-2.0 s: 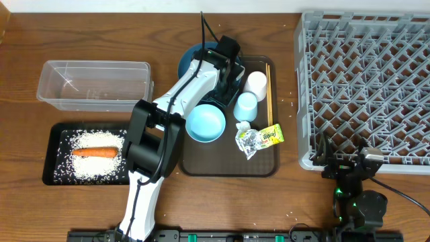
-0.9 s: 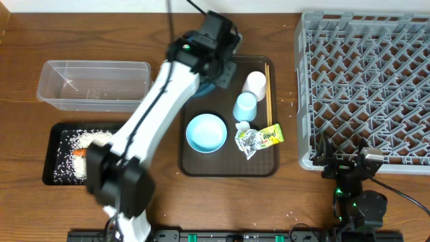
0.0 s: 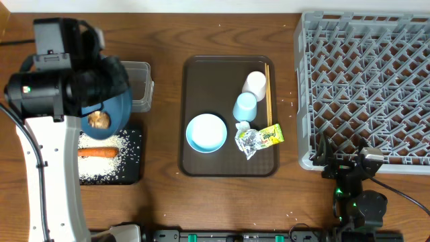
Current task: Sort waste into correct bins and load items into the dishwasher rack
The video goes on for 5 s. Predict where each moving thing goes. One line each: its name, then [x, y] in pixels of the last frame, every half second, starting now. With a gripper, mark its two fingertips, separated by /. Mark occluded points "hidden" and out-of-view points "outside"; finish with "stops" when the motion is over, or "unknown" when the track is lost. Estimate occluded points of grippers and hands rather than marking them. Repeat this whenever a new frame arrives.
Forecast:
dark blue plate: [101, 108] [94, 113] [87, 119] [81, 118] [82, 118] [82, 118] [121, 102] [161, 84] [189, 74] [194, 79] [195, 83]
brown food piece: [99, 120] [97, 127] [95, 134] [92, 139] [93, 141] [89, 139] stops
robot's left gripper: [121, 79]/[122, 78] [95, 95]/[96, 95] [79, 101]/[79, 100] [67, 100]/[66, 100] [64, 103]/[64, 102] [64, 102]/[64, 102] [112, 90]/[112, 89] [174, 70]/[174, 71] [223, 68]/[224, 68] [221, 75]/[227, 76] [218, 74]/[225, 75]

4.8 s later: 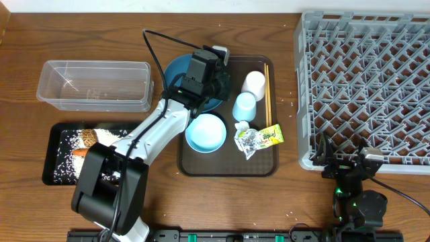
dark blue plate: [195, 83] [195, 83] [195, 83] [195, 83] [196, 83] [198, 83] [200, 84] [200, 84] [202, 84] [207, 84] [211, 85]
robot's left gripper: [224, 76]/[230, 77] [205, 83]/[211, 84] [206, 84]/[207, 85] [215, 89]/[215, 89] [222, 94]/[223, 94] [231, 92]/[232, 92] [226, 87]/[226, 87] [215, 91]/[215, 92] [225, 95]/[226, 95] [234, 95]/[234, 95] [216, 77]/[234, 83]

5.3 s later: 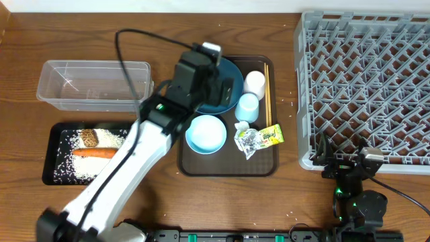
yellow foil wrapper: [261, 138] [261, 138] [261, 138] [261, 138] [261, 138] [261, 138] [261, 138] [263, 140] [269, 140] [239, 104] [124, 47]
robot's left gripper: [196, 71]/[230, 81] [133, 93]/[170, 89] [92, 116]/[128, 101] [140, 126]/[170, 116] [210, 131]/[238, 139] [235, 140]/[263, 153] [232, 130]/[258, 145] [242, 132]/[251, 137] [250, 139]/[250, 139] [208, 98]/[209, 98] [96, 69]/[96, 68]

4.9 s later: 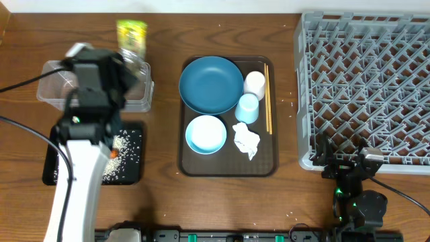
yellow foil wrapper: [132, 44] [91, 59] [102, 77] [109, 88] hidden [108, 89] stops
robot's left gripper: [108, 68]/[109, 67] [92, 80]/[92, 79] [92, 84]/[91, 72] [99, 84]/[100, 63] [140, 97]/[154, 80] [218, 144]/[239, 142] [242, 159]/[262, 157] [248, 154]/[266, 146] [245, 153]/[261, 144] [248, 152]/[256, 148] [254, 152]/[254, 152]

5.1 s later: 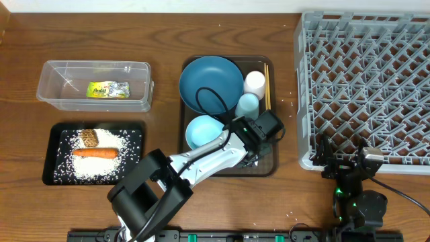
crumpled white napkin: [251, 147] [265, 145] hidden hidden hidden hidden [113, 96] stops
robot's left gripper: [255, 154]/[255, 154] [264, 143]/[265, 143] [198, 89]/[199, 88] [105, 50]/[105, 49] [106, 63]/[107, 62] [99, 86]/[110, 70] [100, 86]/[120, 59] [100, 140]/[124, 111] [90, 156]/[115, 126] [85, 159]/[109, 128] [85, 159]/[109, 128]
robot's right gripper: [323, 135]/[357, 139] [323, 135]/[357, 139] [323, 135]/[357, 139] [323, 135]/[357, 139] [323, 135]/[357, 139] [323, 135]/[357, 139] [323, 135]/[357, 139] [323, 135]/[357, 139] [323, 135]/[357, 139] [313, 135]/[330, 133] [310, 153]/[309, 138]

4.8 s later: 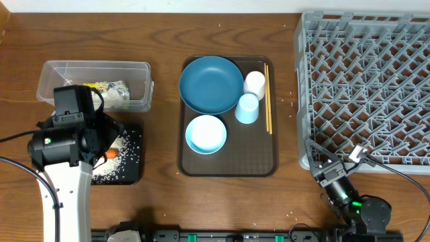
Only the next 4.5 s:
robot's right gripper: [306, 141]/[305, 142] [311, 153]/[315, 135] [306, 105]/[330, 89] [236, 84]/[272, 70] [226, 103]/[258, 93] [229, 114]/[258, 107] [237, 107]/[262, 104] [240, 105]/[258, 103] [244, 95]/[262, 93] [323, 62]/[346, 66]

